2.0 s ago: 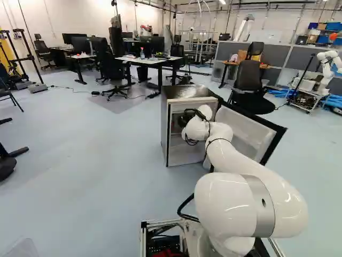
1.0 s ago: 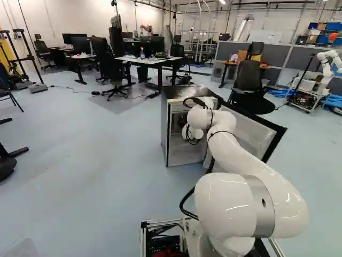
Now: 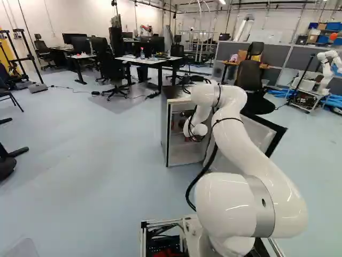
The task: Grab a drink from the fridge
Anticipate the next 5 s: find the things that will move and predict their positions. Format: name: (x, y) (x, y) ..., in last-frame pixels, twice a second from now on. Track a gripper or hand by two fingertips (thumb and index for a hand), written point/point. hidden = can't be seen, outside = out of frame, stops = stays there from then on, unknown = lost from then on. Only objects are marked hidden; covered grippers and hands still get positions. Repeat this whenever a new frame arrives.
red drink can: (182, 124) (183, 125) (183, 125) (184, 125) (186, 123) (188, 120) (190, 116) (191, 113) (191, 108) (192, 102) (192, 96)
hand on the right: outside outside outside (6, 224)/(14, 214) (1, 179)/(4, 176) outside outside outside outside outside outside
robot's right gripper: (179, 123)/(184, 123) (179, 123)/(184, 122) (179, 123)/(185, 122) (180, 123)/(186, 122) (182, 123)/(188, 122) (183, 120)/(189, 119) (183, 116)/(190, 115) (186, 111)/(192, 110) (186, 106)/(193, 105) (186, 100)/(193, 100) (186, 94)/(193, 93)

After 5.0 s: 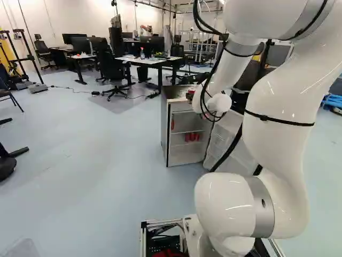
red drink can: (192, 96) (191, 90) stops
robot's right gripper: (186, 94)/(193, 93) (186, 88)/(193, 87) (184, 85)/(191, 85) (185, 86)/(191, 85) (185, 86)/(192, 85) (186, 87)/(192, 86) (187, 87)/(193, 86) (185, 88)/(195, 86) (184, 89)/(199, 87) (187, 91)/(204, 89) (197, 95)/(214, 93)

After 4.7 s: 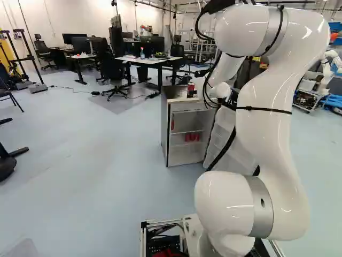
robot's right gripper: (190, 92)/(207, 90) (200, 97)/(218, 95) (210, 101)/(229, 101) (218, 103)/(239, 104) (226, 104)/(247, 106) (232, 103)/(254, 108) (238, 100)/(260, 108) (241, 101)/(261, 110) (243, 102)/(262, 112) (246, 102)/(265, 112) (248, 104)/(266, 115)

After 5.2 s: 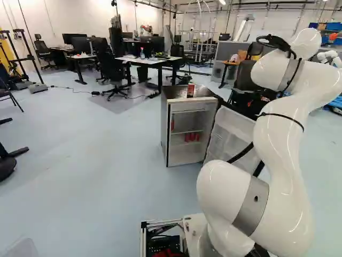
black fridge door with white lining: (241, 146) (241, 146) (241, 146) (241, 146) (238, 146) (234, 147) (229, 148) (225, 148) (221, 149) (216, 149) (211, 149)
blue stool with black base: (2, 158) (2, 158) (2, 158) (2, 158) (2, 158) (2, 158) (2, 158) (19, 146) (47, 127) (69, 112) (73, 110)
robot's right gripper: (248, 106)/(266, 116) (248, 108)/(265, 118) (247, 109)/(265, 119) (246, 111)/(264, 122) (244, 114)/(263, 125) (243, 116)/(262, 128) (240, 118)/(260, 130) (238, 119)/(259, 131) (236, 122)/(258, 132) (232, 125)/(256, 134) (229, 128)/(253, 135)

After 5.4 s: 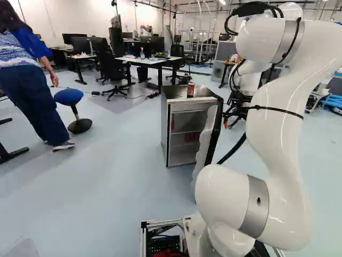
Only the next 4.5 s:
black fridge door with white lining: (208, 149) (205, 149) (202, 149) (201, 148) (199, 148) (198, 147) (197, 146) (195, 145) (194, 142) (194, 140)
hand on the right: (53, 84)/(56, 87) (44, 72)/(47, 74) (31, 63)/(33, 66) outside outside outside outside (26, 64)/(28, 66) (41, 64)/(43, 67) (41, 69)/(44, 71)
robot's right gripper: (226, 129)/(251, 135) (222, 130)/(247, 133) (219, 128)/(242, 130) (215, 127)/(237, 128) (211, 125)/(232, 125) (206, 124)/(227, 123) (201, 122)/(221, 121) (197, 119)/(216, 118) (193, 117)/(212, 115) (190, 115)/(209, 113)

